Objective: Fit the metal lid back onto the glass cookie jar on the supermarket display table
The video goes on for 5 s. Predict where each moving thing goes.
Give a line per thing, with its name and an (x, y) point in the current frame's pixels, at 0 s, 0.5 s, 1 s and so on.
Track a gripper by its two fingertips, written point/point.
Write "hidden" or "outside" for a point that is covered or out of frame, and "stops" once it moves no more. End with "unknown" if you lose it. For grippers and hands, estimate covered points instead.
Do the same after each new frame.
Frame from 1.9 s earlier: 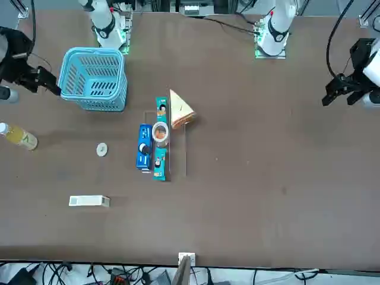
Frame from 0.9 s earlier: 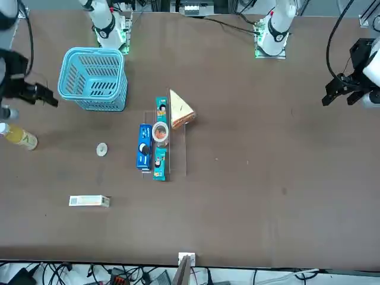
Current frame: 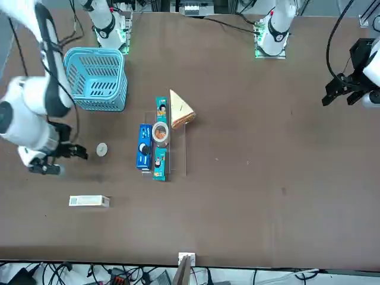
round metal lid: (102, 150) (102, 150) (102, 150) (102, 150) (102, 150) (102, 150) (100, 153) (98, 155) (118, 149) (142, 140) (153, 135)
left gripper: (86, 159)/(88, 155) (102, 158)/(103, 151) (105, 154)/(106, 147) (107, 151)/(108, 145) (106, 151)/(107, 145) (105, 150)/(106, 146) (103, 154)/(104, 150) (101, 155)/(102, 151) (121, 150)/(123, 145) (145, 140)/(148, 135) (156, 135)/(159, 130)

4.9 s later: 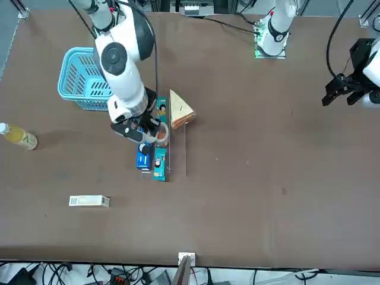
round metal lid: (151, 135) (159, 134) stops
left gripper: (154, 135)/(157, 131) (161, 134)/(164, 129) (164, 132)/(167, 128) stops

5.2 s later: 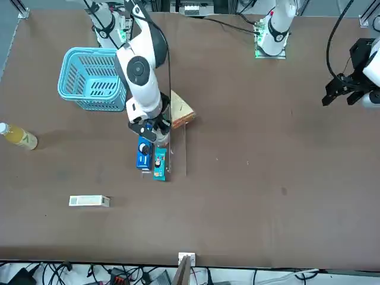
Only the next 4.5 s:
left gripper: (164, 134)/(168, 129) (166, 135)/(170, 129) (163, 131)/(167, 126) (143, 125)/(147, 120) (118, 114)/(121, 109) (95, 99)/(98, 94) (73, 83)/(76, 78) (64, 78)/(66, 74) (62, 84)/(64, 80) (56, 87)/(58, 82)

